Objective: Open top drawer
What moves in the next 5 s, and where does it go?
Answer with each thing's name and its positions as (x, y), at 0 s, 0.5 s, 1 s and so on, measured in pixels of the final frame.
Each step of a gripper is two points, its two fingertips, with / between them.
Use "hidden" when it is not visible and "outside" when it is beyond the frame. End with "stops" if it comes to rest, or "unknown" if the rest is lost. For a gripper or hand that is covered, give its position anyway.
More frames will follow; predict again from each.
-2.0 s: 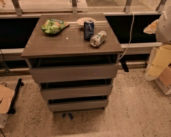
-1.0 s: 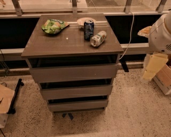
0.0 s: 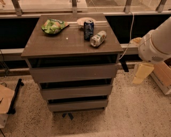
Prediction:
grey cabinet drawer: (74, 62) (74, 62) (74, 62) (74, 62) (74, 62) (74, 62) (74, 62) (74, 63) (74, 64) (74, 65) (74, 67)
robot gripper: (130, 42)/(133, 84) (125, 47)/(127, 87) (121, 52)/(121, 89) (117, 55)/(115, 90) (116, 56)/(110, 89) (112, 57)/(104, 87) (108, 59)/(100, 85) (105, 61)/(98, 84) (102, 63)/(96, 82) (99, 65)/(95, 79) (97, 69)/(96, 75)

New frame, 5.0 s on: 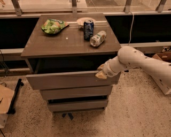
grey cabinet drawer: (74, 67) (74, 68) (74, 68) (74, 68) (74, 68) (74, 68) (74, 68) (74, 69) (74, 70) (74, 71) (74, 74)
robot gripper: (97, 69)/(96, 75) (97, 70)/(96, 76) (96, 70)/(96, 76) (97, 69)/(95, 79) (100, 67)/(95, 89) (101, 67)/(96, 90) (102, 67)/(97, 91) (102, 70)/(98, 85) (101, 74)/(99, 81) (101, 75)/(100, 82) (102, 78)/(101, 86)

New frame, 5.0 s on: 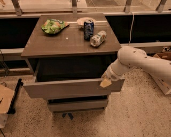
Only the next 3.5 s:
grey cabinet drawer: (74, 74) (74, 73) (74, 73) (74, 75) (74, 76) (74, 78) (75, 80) (75, 81)
robot gripper: (102, 78)/(101, 86) (103, 73)/(100, 90) (106, 72)/(102, 98) (108, 75)/(104, 100) (109, 77)/(105, 99) (108, 81)/(105, 96) (108, 82)/(106, 99) (112, 83)/(112, 106)

